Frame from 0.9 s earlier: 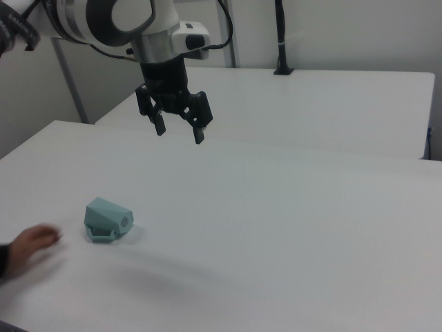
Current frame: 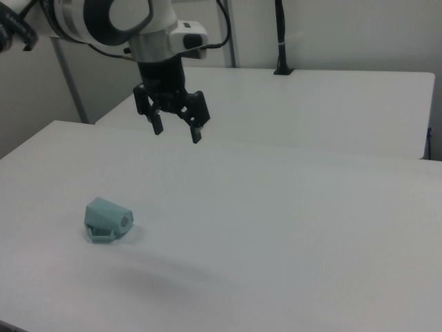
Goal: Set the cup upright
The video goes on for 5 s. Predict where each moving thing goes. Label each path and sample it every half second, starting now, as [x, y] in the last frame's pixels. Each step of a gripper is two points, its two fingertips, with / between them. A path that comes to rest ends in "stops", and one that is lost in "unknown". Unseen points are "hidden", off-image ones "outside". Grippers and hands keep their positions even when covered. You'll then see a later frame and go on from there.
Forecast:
gripper: [195, 140]/[160, 132] [129, 128]/[101, 124] [92, 139]/[74, 142] [80, 160]/[69, 170] [80, 174]/[73, 188] [83, 188]/[77, 204] [97, 200]/[92, 216] [105, 207]/[100, 220] [107, 208]/[106, 213] [107, 208]/[106, 212] [110, 204]/[109, 206]

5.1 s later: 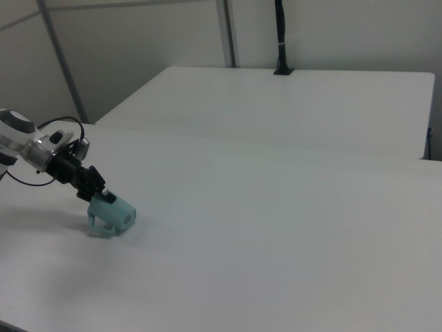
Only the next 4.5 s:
teal hexagonal cup: [111, 214] [116, 195] [121, 175] [127, 157] [158, 184] [165, 198] [172, 212] stops
gripper: [111, 201]/[110, 204] [107, 184]/[106, 184] [110, 160]/[109, 161] [135, 154]/[134, 153] [171, 186]/[170, 186] [180, 211]/[179, 210] [183, 218]/[182, 217] [186, 219]/[176, 208] [176, 141]/[155, 124] [179, 138]/[146, 130]

